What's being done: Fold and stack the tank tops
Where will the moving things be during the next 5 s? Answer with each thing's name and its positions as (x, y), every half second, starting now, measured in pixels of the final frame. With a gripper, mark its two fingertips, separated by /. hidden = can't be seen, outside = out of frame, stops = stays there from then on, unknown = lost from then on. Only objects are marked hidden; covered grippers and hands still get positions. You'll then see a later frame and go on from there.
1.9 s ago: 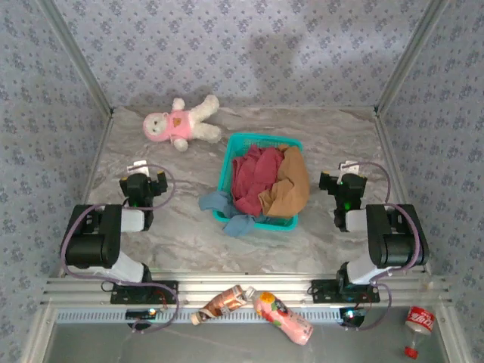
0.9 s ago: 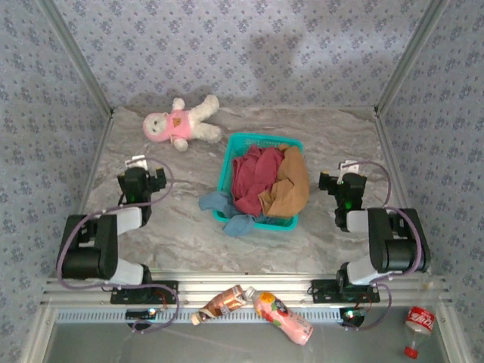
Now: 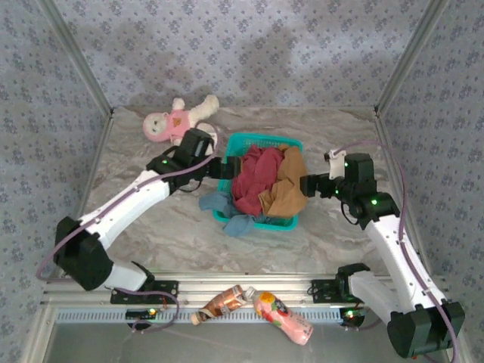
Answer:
brown tank top: (287, 185) (287, 185) (277, 177) (266, 168) (227, 147) (190, 140) (169, 160) (184, 181) (210, 187) (237, 191) (257, 193)
teal plastic basket: (259, 181) (259, 181) (259, 181) (259, 181) (260, 181) (265, 182) (300, 173) (328, 148) (333, 134) (333, 123) (339, 117)
red tank top: (256, 178) (256, 178) (255, 178) (254, 178) (253, 177) (257, 178) (294, 166) (324, 140) (330, 127) (331, 117) (339, 112)
blue tank top: (242, 207) (242, 207) (242, 207) (242, 207) (242, 207) (249, 208) (280, 193) (304, 158) (308, 138) (308, 124) (313, 114)
robot's left gripper: (211, 164)/(237, 165) (263, 179)/(280, 182) (287, 189)/(287, 189) (264, 152)/(264, 152) (212, 110)/(212, 110) (163, 88)/(163, 88) (135, 117)/(136, 117) (187, 153)/(187, 153) (249, 171)/(249, 171) (281, 171)/(281, 171) (295, 177)/(295, 177)
robot's right gripper: (303, 179)/(330, 175) (300, 198)/(325, 198) (301, 198)/(326, 200) (297, 187)/(319, 194) (289, 187)/(304, 191) (298, 185)/(302, 186) (334, 182)/(337, 184) (351, 169)/(352, 172) (345, 146)/(346, 149) (338, 137)/(338, 141) (343, 135)/(343, 139)

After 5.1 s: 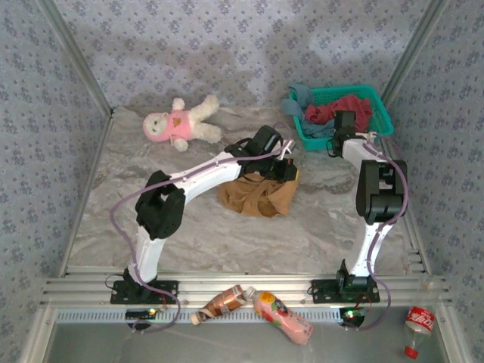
brown tank top: (259, 193) (266, 196) (269, 197) (269, 197) (269, 197) (268, 198) (265, 200) (266, 200) (265, 199) (256, 174) (247, 134)
robot's left gripper: (296, 177)/(296, 177) (290, 172)/(299, 173) (249, 176)/(262, 179) (254, 200)/(266, 205) (233, 188)/(246, 195) (238, 197)/(242, 200) (231, 199)/(231, 199) (232, 195)/(242, 201) (226, 200)/(233, 205) (216, 158)/(216, 158) (177, 86)/(177, 86)
robot's right gripper: (345, 135)/(345, 139) (346, 134)/(346, 147) (318, 149)/(330, 162) (299, 198)/(317, 205) (278, 192)/(296, 192) (288, 193)/(294, 192) (300, 185)/(301, 185) (306, 188)/(306, 188) (306, 189)/(307, 189) (313, 170)/(314, 170) (328, 99)/(329, 98)

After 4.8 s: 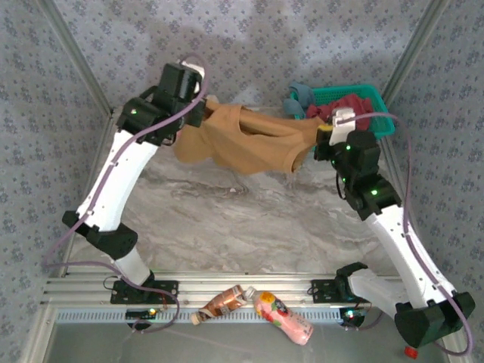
brown tank top: (247, 138) (249, 127) (253, 175) (254, 186) (254, 190) (254, 190) (254, 190) (251, 177) (249, 144) stops
robot's left gripper: (189, 102)/(189, 102) (171, 90)/(171, 90) (204, 122)/(204, 122) (209, 155)/(224, 155) (186, 188)/(202, 188) (192, 207)/(203, 207) (201, 210)/(201, 210) (199, 183)/(199, 183) (169, 100)/(169, 100) (152, 60)/(152, 60) (186, 58)/(186, 58)
robot's right gripper: (322, 127)/(323, 127) (326, 90)/(327, 90) (303, 81)/(304, 80) (271, 125)/(279, 123) (288, 180)/(302, 180) (297, 222)/(311, 224) (297, 226)/(309, 228) (302, 210)/(303, 210) (317, 130)/(318, 130) (320, 87)/(321, 87) (327, 77)/(327, 77)

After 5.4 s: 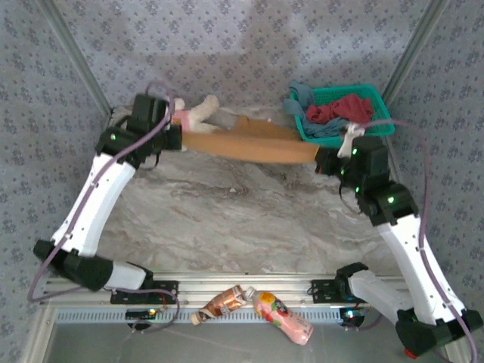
brown tank top: (250, 141) (242, 191) (231, 200) (231, 200) (231, 200) (228, 199) (226, 199) stops
robot's left gripper: (173, 134)/(173, 134) (168, 210)/(168, 210) (158, 226)/(162, 225) (161, 206)/(174, 203) (178, 211)/(189, 209) (172, 196)/(183, 197) (179, 187)/(193, 188) (215, 233)/(228, 236) (234, 257)/(246, 262) (237, 264)/(240, 266) (238, 256)/(238, 256)
robot's right gripper: (319, 150)/(319, 150) (302, 246)/(304, 247) (297, 253)/(303, 254) (273, 195)/(282, 197) (268, 189)/(276, 191) (264, 200)/(274, 201) (283, 188)/(294, 191) (280, 193)/(289, 195) (285, 197)/(288, 198) (286, 197)/(287, 197) (285, 190)/(285, 190)

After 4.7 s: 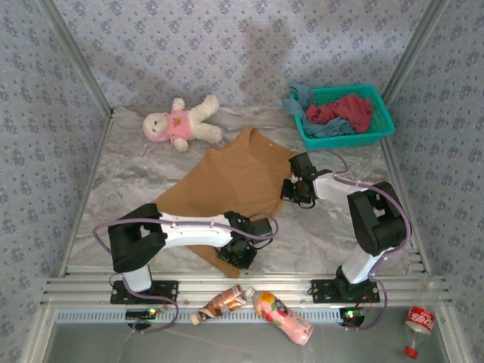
brown tank top: (226, 199) (224, 194) (221, 192) (219, 192) stops
robot's left gripper: (239, 264)/(239, 264) (237, 247)/(237, 247) (222, 233)/(222, 233) (211, 230)/(211, 230) (198, 227)/(203, 228) (204, 219)/(215, 221) (212, 239)/(221, 240) (204, 245)/(211, 247) (195, 246)/(203, 249) (192, 245)/(201, 248) (191, 249)/(201, 251)
robot's right gripper: (286, 196)/(287, 196) (281, 182)/(282, 182) (267, 172)/(268, 173) (258, 172)/(260, 172) (252, 161)/(258, 163) (264, 161)/(271, 162) (274, 172)/(284, 175) (274, 163)/(282, 166) (274, 161)/(282, 163) (273, 158)/(280, 160) (276, 159)/(284, 161)

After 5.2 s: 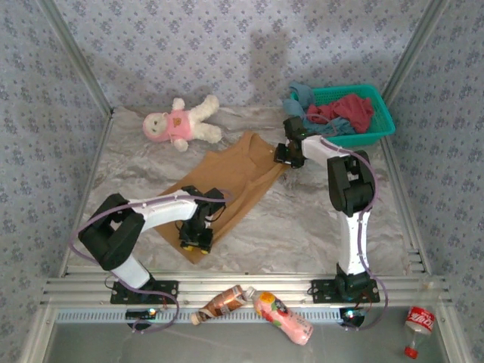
brown tank top: (217, 195) (217, 195) (217, 195) (223, 200) (231, 205) (238, 211) stops
robot's left gripper: (192, 250)/(203, 252) (197, 227)/(210, 228) (192, 234)/(205, 235) (199, 244)/(212, 246) (184, 225)/(198, 224) (154, 207)/(167, 203) (157, 207)/(168, 203) (158, 207)/(164, 205) (164, 205)/(164, 204) (169, 199)/(169, 199) (170, 205)/(170, 205)
robot's right gripper: (279, 159)/(288, 161) (279, 144)/(288, 147) (269, 162)/(276, 164) (283, 173)/(291, 175) (291, 180)/(301, 183) (250, 152)/(261, 152) (233, 157)/(244, 155) (229, 163)/(238, 161) (232, 164)/(234, 163) (238, 161)/(239, 161) (240, 162)/(242, 162)

